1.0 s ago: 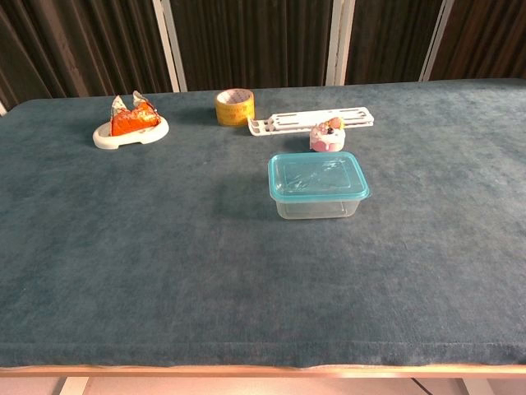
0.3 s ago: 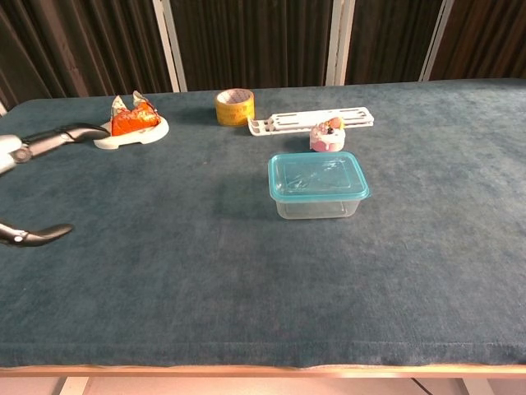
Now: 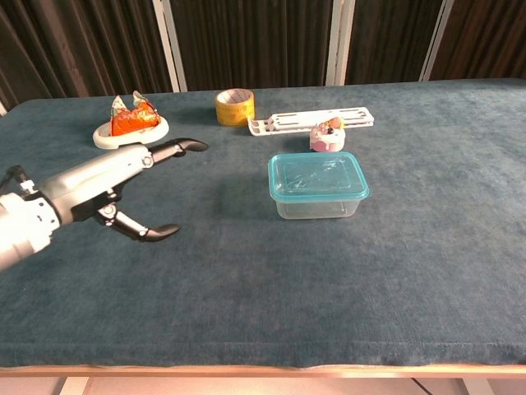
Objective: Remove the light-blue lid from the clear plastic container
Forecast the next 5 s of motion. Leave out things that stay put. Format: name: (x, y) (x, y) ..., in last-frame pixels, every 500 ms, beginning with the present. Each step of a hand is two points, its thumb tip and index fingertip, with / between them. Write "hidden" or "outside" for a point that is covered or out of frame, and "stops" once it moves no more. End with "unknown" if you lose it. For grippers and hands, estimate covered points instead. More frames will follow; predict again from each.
light-blue lid: (317, 175) (317, 175) (317, 175) (318, 175) (320, 174) (324, 175) (337, 187) (348, 205) (338, 205) (336, 206) (334, 206)
clear plastic container: (316, 188) (316, 188) (316, 188) (317, 188) (319, 187) (323, 188) (335, 200) (346, 219) (337, 219) (335, 220) (333, 221)
left robot hand: (179, 227)/(207, 147) (251, 209)/(266, 140) (274, 209)/(285, 142) (293, 209)/(304, 144) (309, 205)/(316, 140) (314, 210)/(319, 152) (325, 221)/(332, 176) (333, 240)/(344, 194) (324, 241)/(336, 194) (321, 242)/(333, 196) (319, 242)/(331, 196)
right robot hand: outside outside outside outside outside outside outside (469, 230)/(417, 143) (393, 235)/(374, 209) (387, 237)/(372, 215) (387, 235)/(375, 214)

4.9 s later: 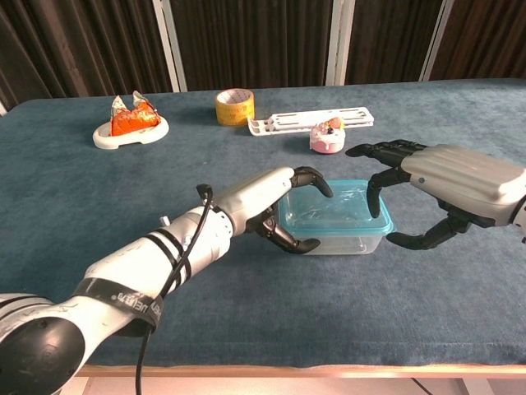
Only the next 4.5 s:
light-blue lid: (334, 206) (334, 206) (330, 208) (330, 207) (335, 186) (358, 142) (404, 131) (420, 187) (422, 208) (422, 208)
clear plastic container: (333, 221) (332, 221) (334, 225) (332, 228) (328, 226) (314, 210) (305, 218) stops
left robot hand: (319, 242)/(331, 196) (319, 244)/(330, 197) (317, 249)/(330, 200) (315, 251)/(330, 197) (307, 244)/(324, 171) (277, 204)/(292, 125) (225, 176)/(236, 103) (187, 187)/(199, 117) (149, 188)/(165, 118) outside
right robot hand: (387, 236)/(375, 216) (387, 229)/(375, 207) (375, 210)/(365, 188) (365, 214)/(372, 202) (363, 192)/(380, 182) (386, 157)/(406, 148) (425, 147)/(445, 140) (443, 208)/(444, 186) (464, 249)/(404, 165) outside

